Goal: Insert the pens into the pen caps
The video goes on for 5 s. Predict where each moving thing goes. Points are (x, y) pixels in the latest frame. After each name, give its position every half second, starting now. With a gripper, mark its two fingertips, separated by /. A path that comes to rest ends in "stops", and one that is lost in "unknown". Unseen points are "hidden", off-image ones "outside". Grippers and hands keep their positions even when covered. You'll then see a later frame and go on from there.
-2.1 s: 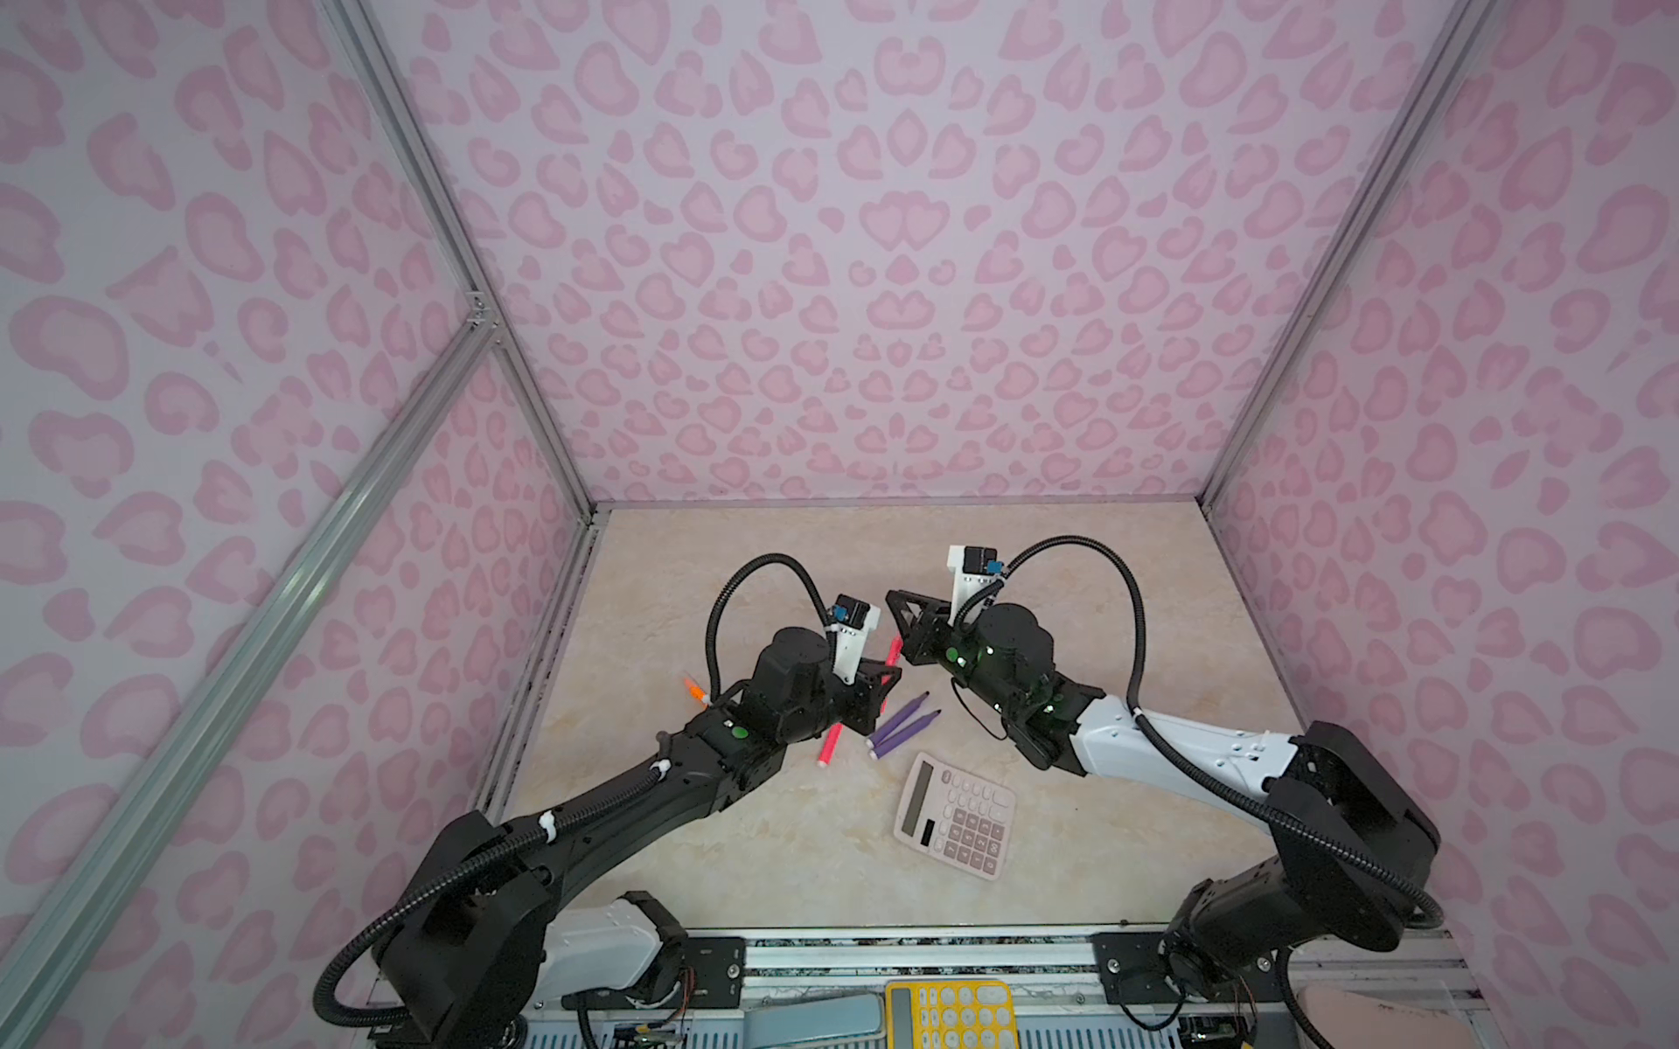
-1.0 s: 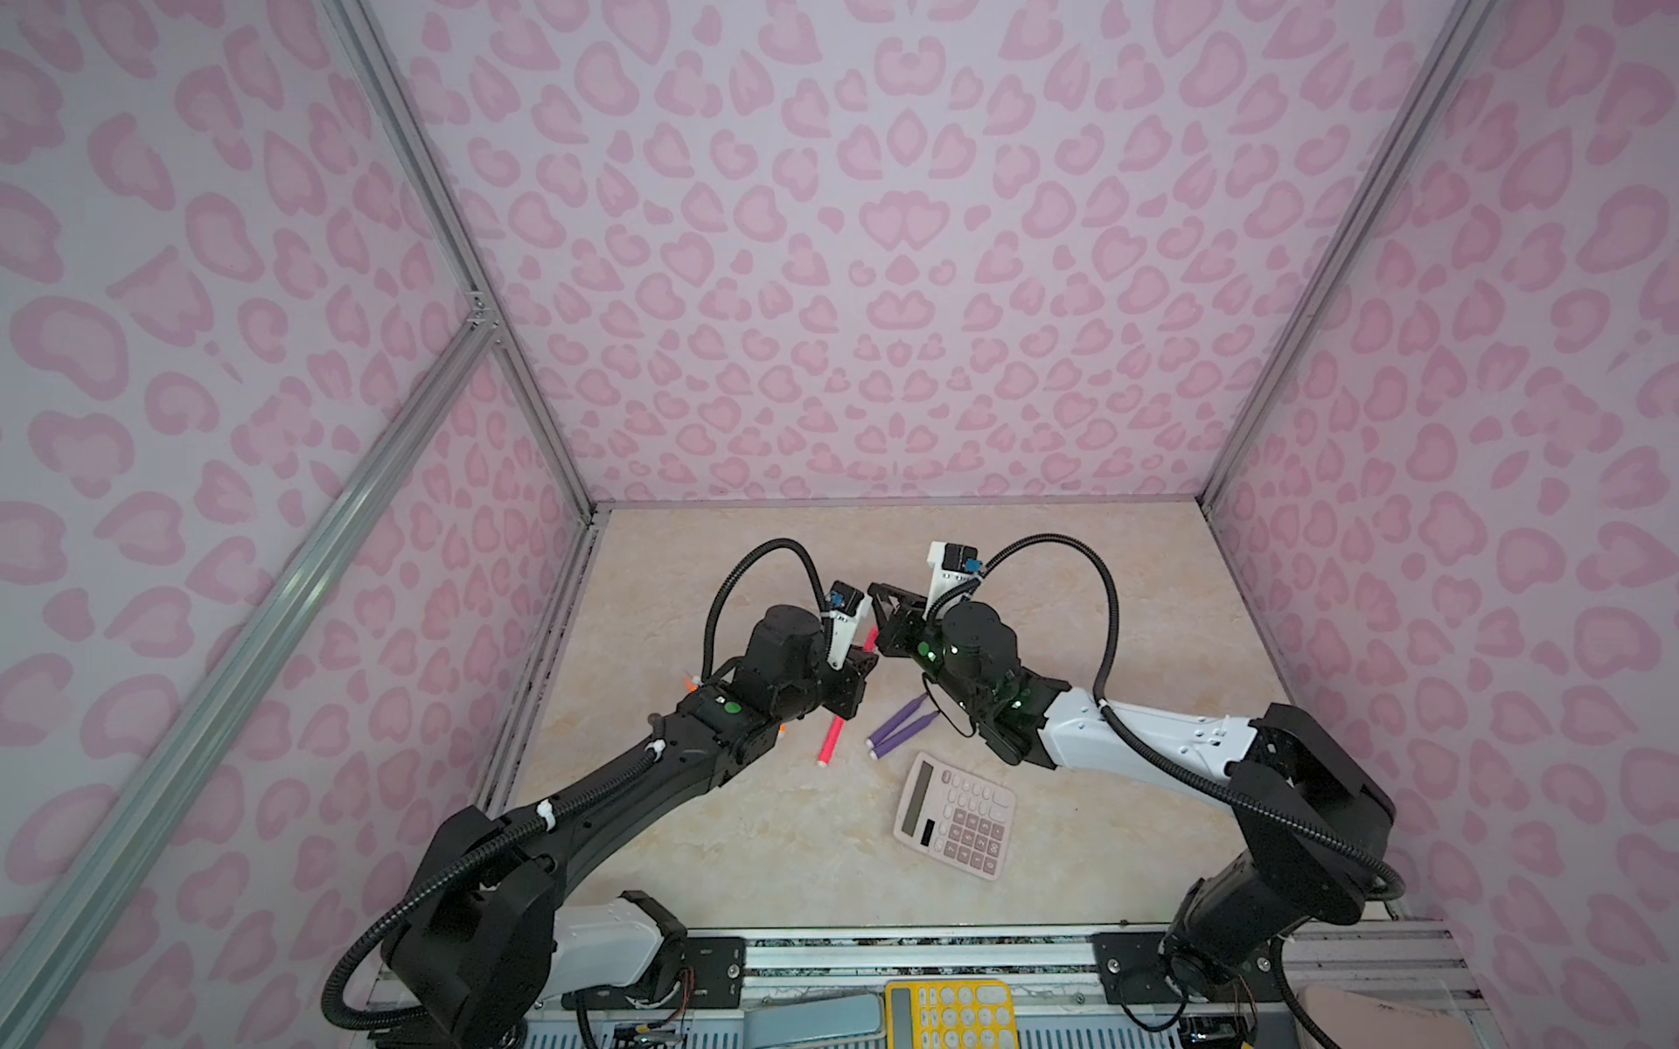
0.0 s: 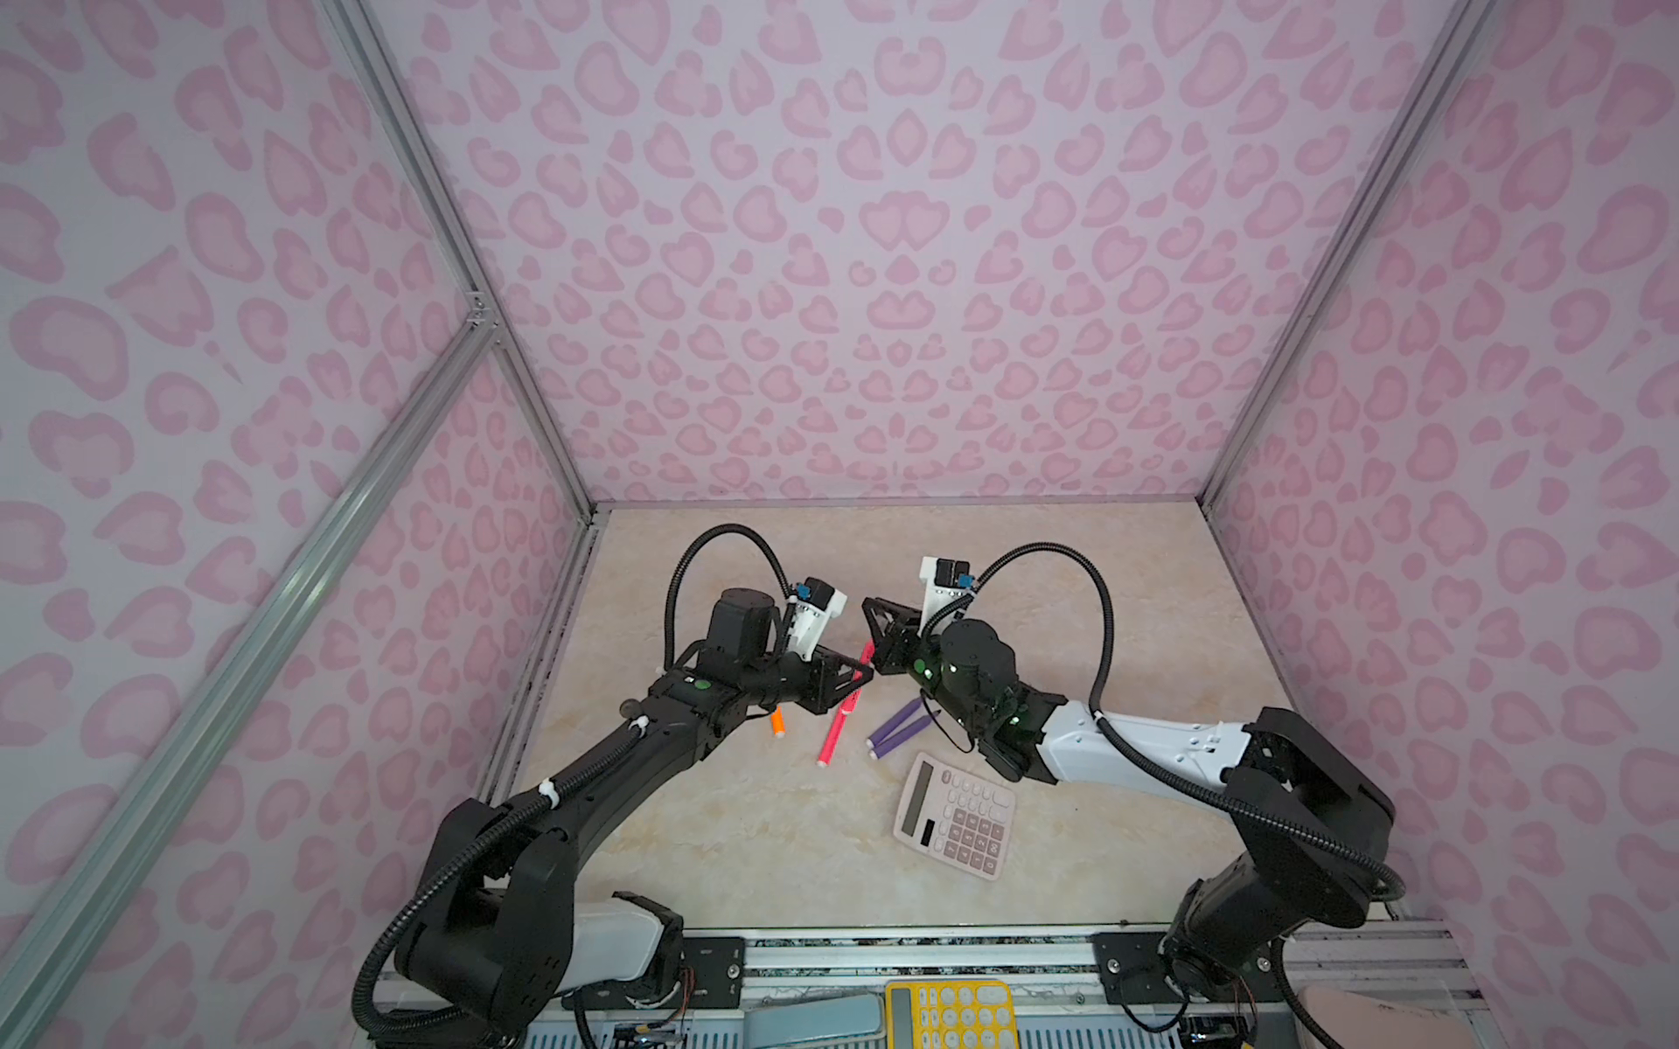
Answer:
pink pen: (860, 669) (837, 675) (814, 681) (800, 687) (800, 694) (800, 700) hidden hidden hidden hidden hidden
pink pen: (834, 729) (834, 729) (834, 729) (834, 729) (834, 729) (834, 729) (834, 729) (834, 729) (838, 725) (858, 703) (878, 682)
robot's left gripper: (858, 662)/(865, 665) (834, 578)/(843, 580) (798, 654)/(807, 653) (809, 692)/(817, 691) (797, 695)/(807, 694) (812, 687)/(841, 690) (827, 722)/(853, 729) (833, 725)/(848, 729) (838, 719)/(844, 720) (872, 660)/(878, 662) (888, 670)/(894, 673)
robot's right gripper: (863, 609)/(869, 610) (857, 621)/(883, 621) (918, 610)/(952, 615) (922, 612)/(953, 617) (927, 619)/(958, 625) (936, 619)/(968, 625) (940, 620)/(973, 626) (941, 619)/(973, 626) (938, 620)/(971, 627) (883, 641)/(912, 645) (878, 642)/(893, 644)

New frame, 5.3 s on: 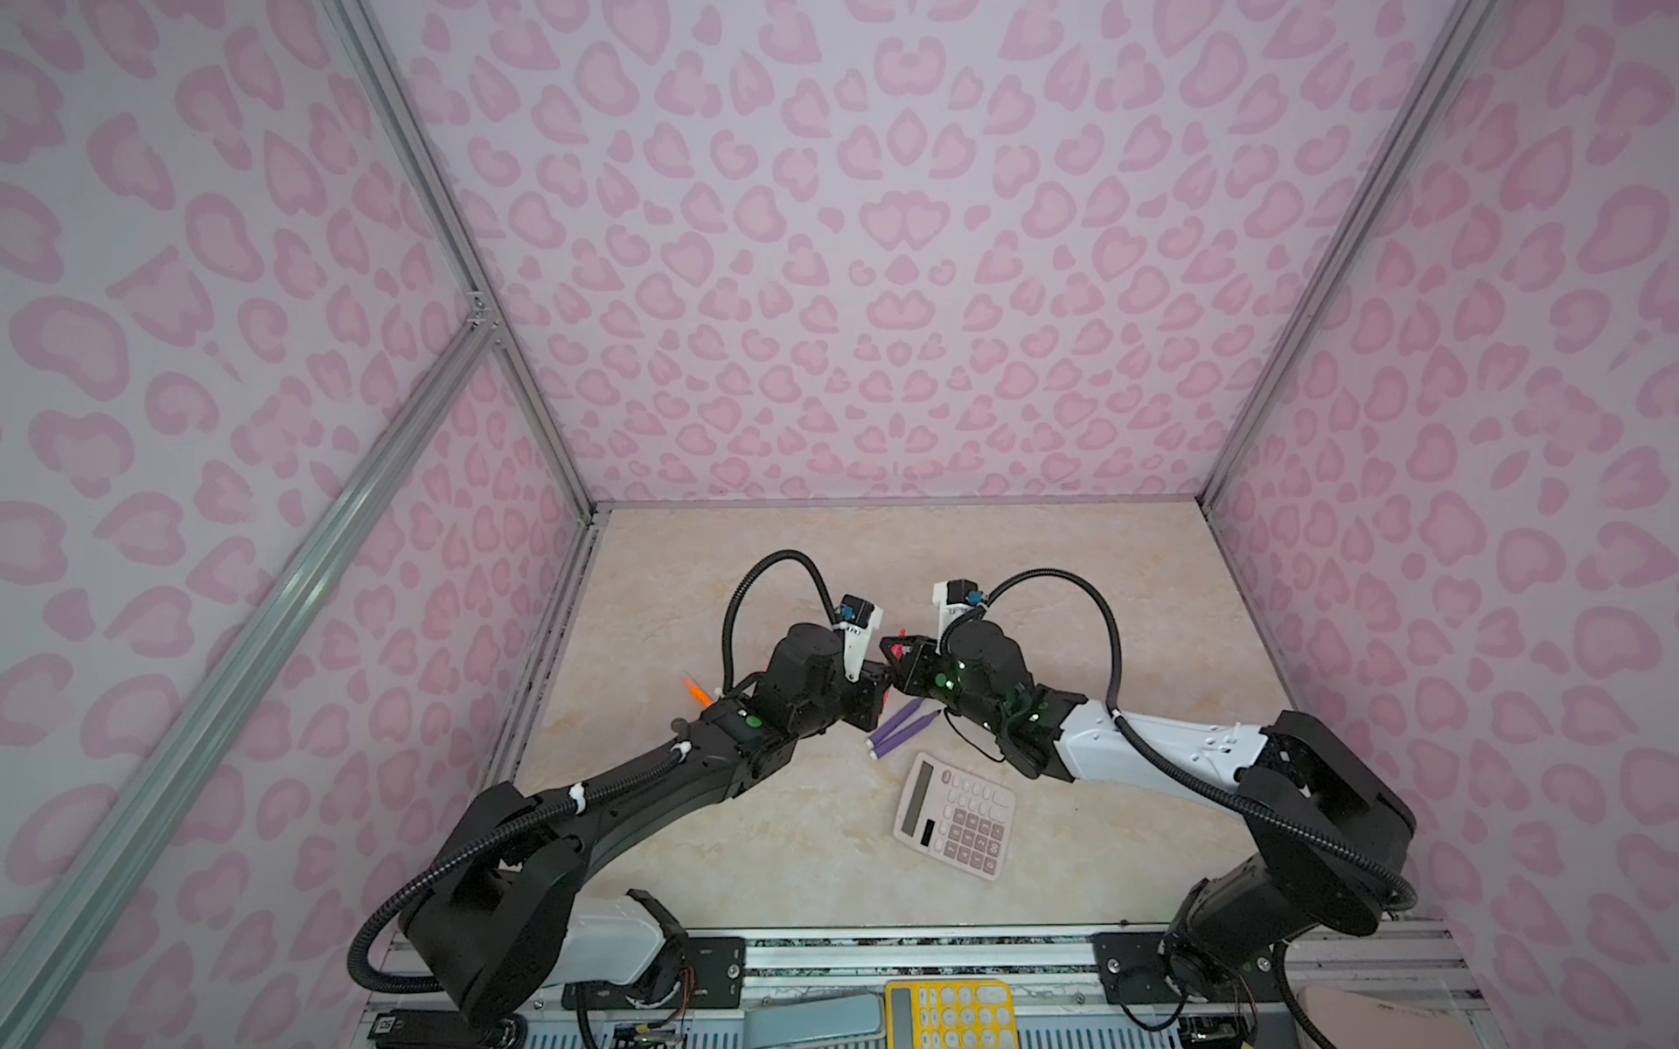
pink pen: (889, 669) (892, 666) (889, 658) (842, 658) (860, 702) (860, 705) (862, 706) (866, 707) (874, 706) (888, 702) (902, 698)
robot's left gripper: (889, 671)/(895, 673) (890, 670)/(904, 676) (892, 661)/(900, 664) (844, 665)/(853, 667) (862, 718)/(869, 721) (863, 715)/(871, 718) (865, 716)/(873, 719) (867, 716)/(874, 720) (880, 722)/(887, 727) (892, 709)/(900, 713) (907, 704)/(915, 707)
robot's right gripper: (883, 643)/(888, 645) (883, 642)/(889, 643) (883, 638)/(908, 644) (986, 663)/(1008, 672) (984, 693)/(1005, 700) (982, 703)/(1004, 709) (984, 702)/(1002, 707) (988, 701)/(997, 704) (994, 671)/(1001, 673) (1004, 623)/(1011, 625) (980, 605)/(986, 607)

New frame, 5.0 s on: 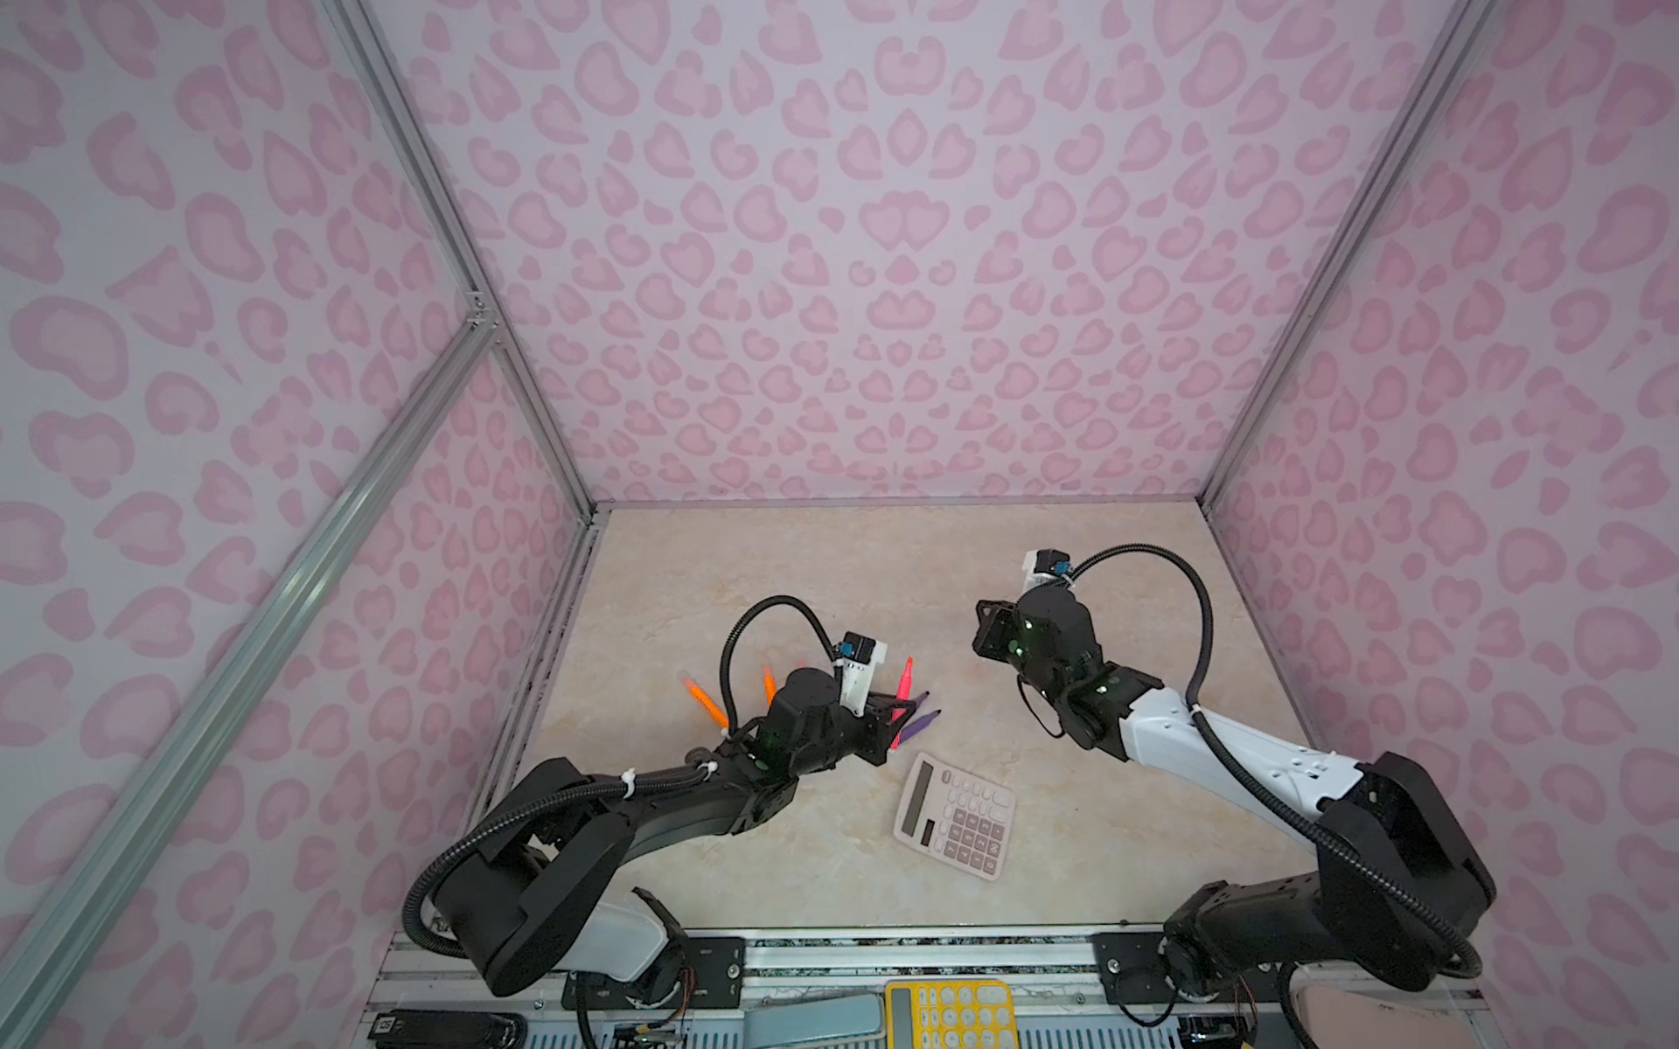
robot's left gripper: (907, 704)/(915, 707) (917, 700)/(924, 703) (925, 698)/(932, 701) (927, 693)/(934, 696) (928, 686)/(936, 689) (927, 682)/(935, 685) (921, 675)/(928, 678) (921, 676)/(926, 679) (919, 673)/(924, 677) (923, 668)/(930, 673) (925, 682)/(932, 687)
robot's right gripper: (980, 605)/(986, 607) (950, 616)/(956, 617) (932, 626)/(938, 627) (923, 634)/(929, 635) (927, 634)/(934, 635) (925, 635)/(931, 636) (922, 627)/(927, 628) (922, 629)/(926, 629) (920, 626)/(923, 626) (915, 625)/(937, 624) (917, 616)/(939, 617)

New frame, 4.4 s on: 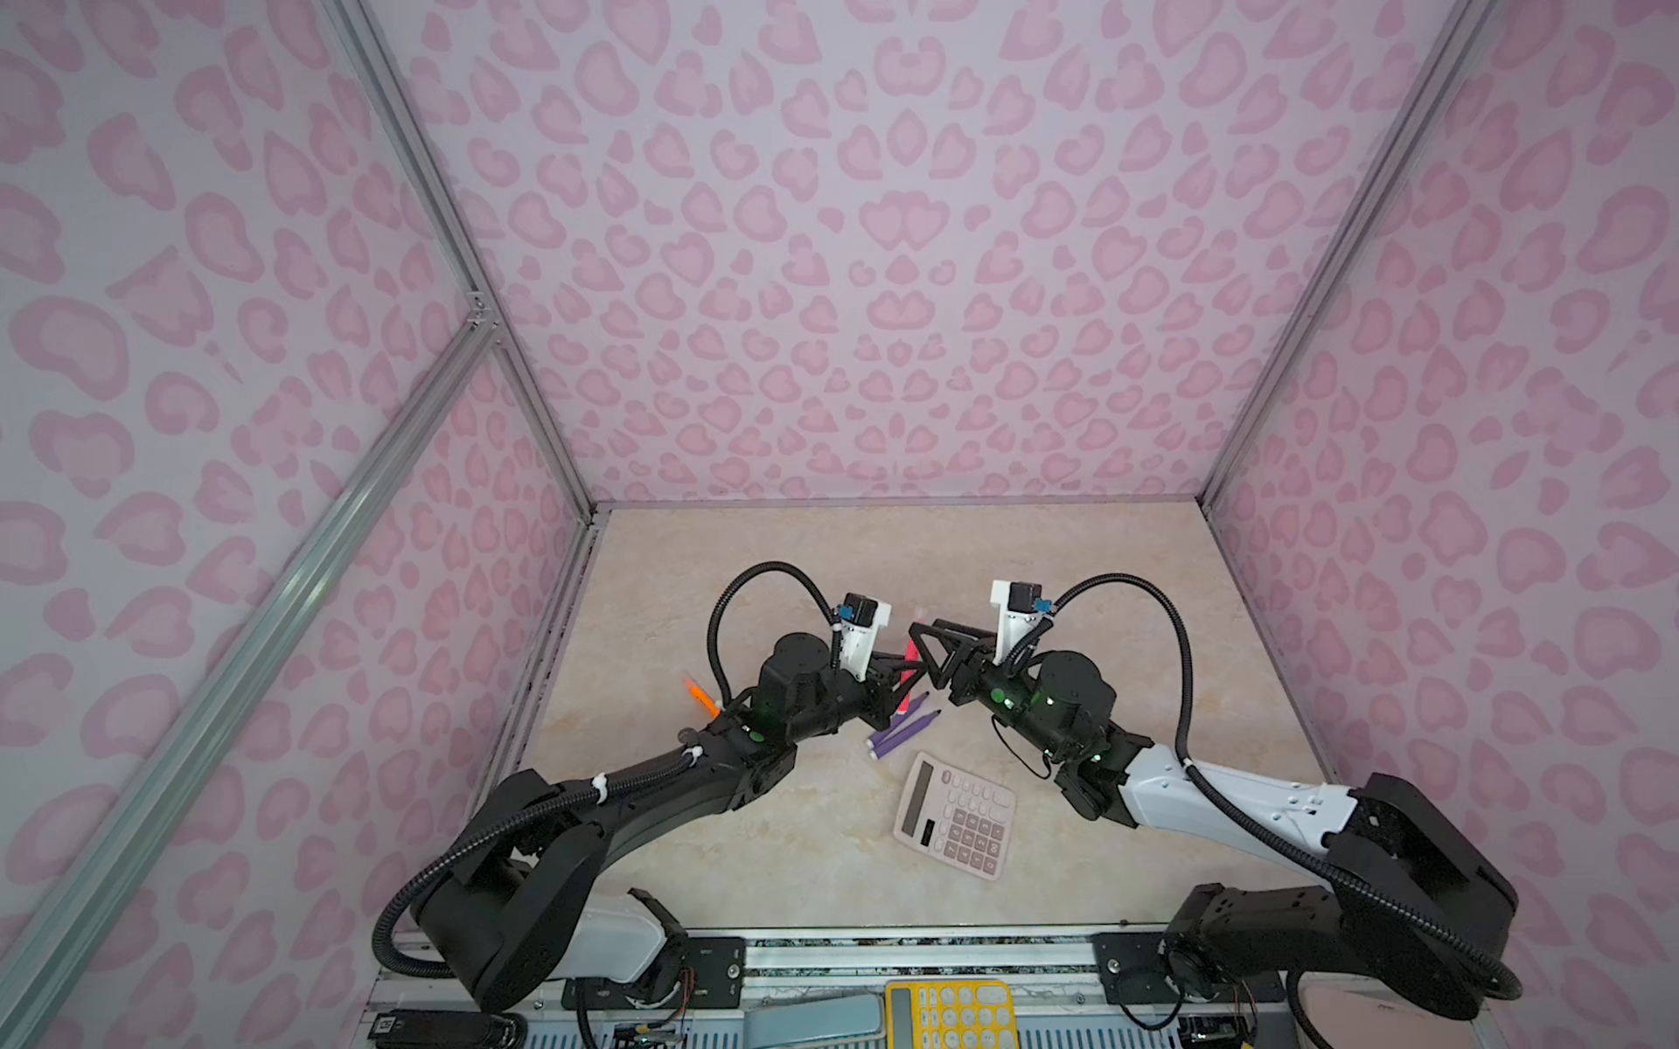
pink pen: (908, 679) (921, 690) (921, 690) (921, 690) (913, 679) (899, 670) (890, 666) (871, 634) (853, 666) (844, 694) (839, 708)
robot's left gripper: (919, 664)/(926, 668) (926, 682)/(933, 687) (928, 681)/(935, 686) (926, 682)/(934, 687) (915, 669)/(923, 673) (900, 663)/(908, 667) (894, 657)/(902, 661) (872, 636)/(880, 639) (852, 684)/(860, 686) (835, 703)/(843, 704) (830, 680)/(861, 689)
robot's right gripper: (912, 628)/(933, 625) (917, 615)/(939, 615) (912, 614)/(931, 615) (915, 615)/(920, 615) (907, 607)/(913, 607) (894, 604)/(899, 605) (892, 602)/(898, 603) (914, 622)/(937, 626) (957, 626)/(984, 634) stops

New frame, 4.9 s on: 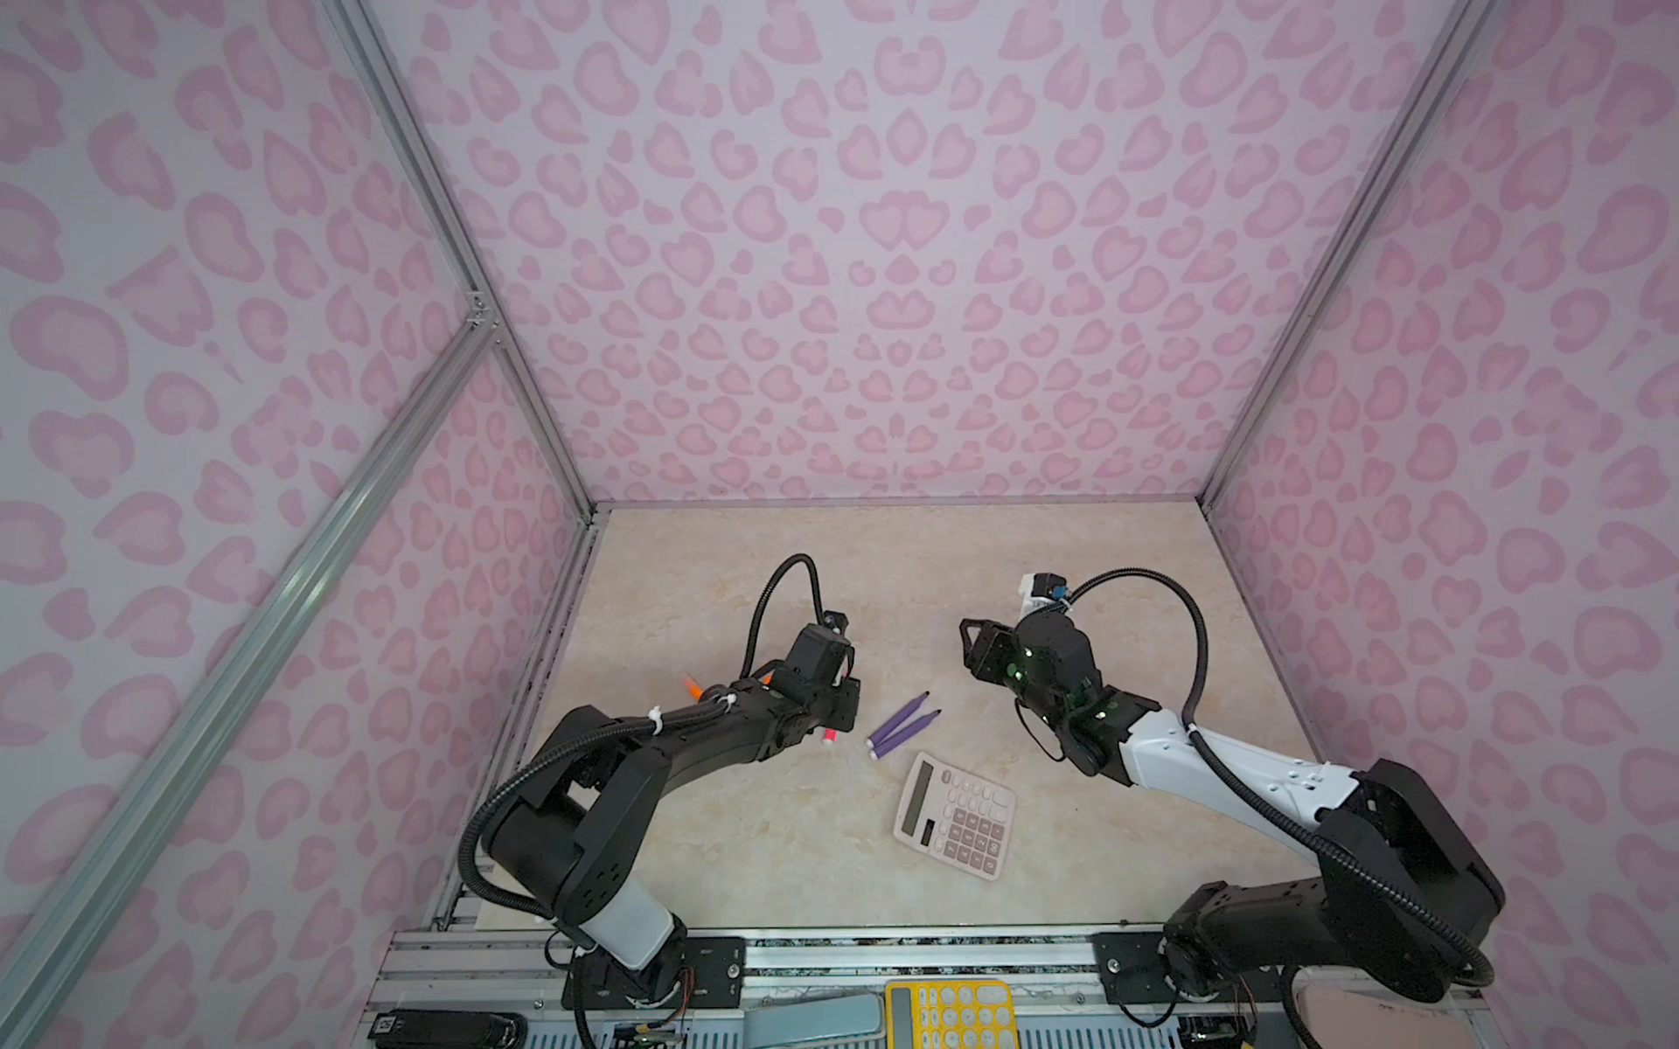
purple pen: (900, 716) (900, 716) (900, 716) (900, 716) (904, 684) (923, 669) (926, 666) (926, 666) (929, 663) (874, 643) (874, 640)
robot's left gripper: (828, 688)/(856, 695) (870, 709)/(897, 725) (888, 704)/(910, 719) (883, 709)/(907, 724) (893, 697)/(899, 700) (920, 677)/(926, 681) (926, 669)/(932, 673) (920, 669)/(939, 679) (926, 666)/(934, 670) (872, 651)/(880, 653) (872, 649)/(880, 651)
robot's right gripper: (963, 623)/(991, 632) (976, 623)/(1004, 632) (980, 624)/(1007, 633) (982, 625)/(1009, 635) (960, 634)/(989, 643) (919, 638)/(942, 646) (921, 641)/(931, 646) (926, 644)/(930, 647) (926, 637)/(949, 649) (964, 637)/(986, 649) (956, 647)/(978, 657)

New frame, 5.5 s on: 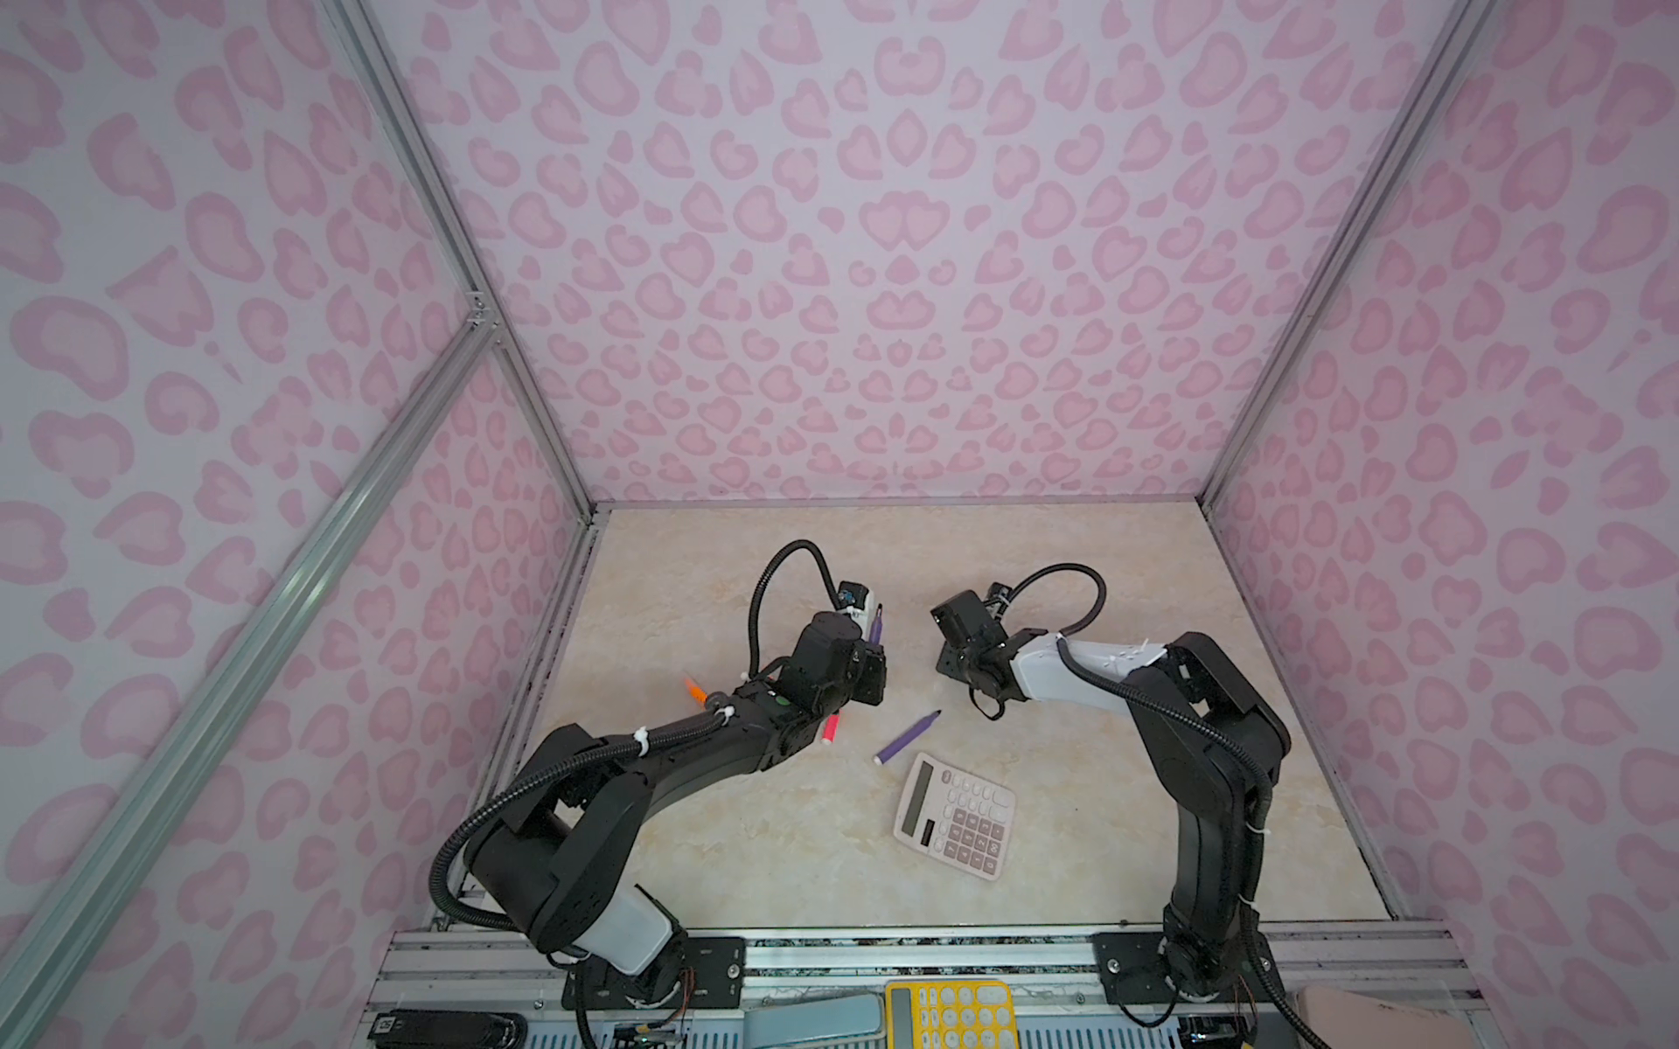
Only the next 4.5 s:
purple pen: (874, 640) (876, 640) (934, 682) (947, 689) (950, 684) (952, 678) stops
robot's left gripper: (872, 648)/(881, 650) (875, 651)/(883, 653) (933, 694)/(940, 698) (948, 698)/(955, 703) (949, 694)/(957, 699) stops
robot's right gripper: (956, 654)/(975, 662) (963, 660)/(972, 664) (985, 637)/(991, 640) (975, 627)/(980, 629) stops

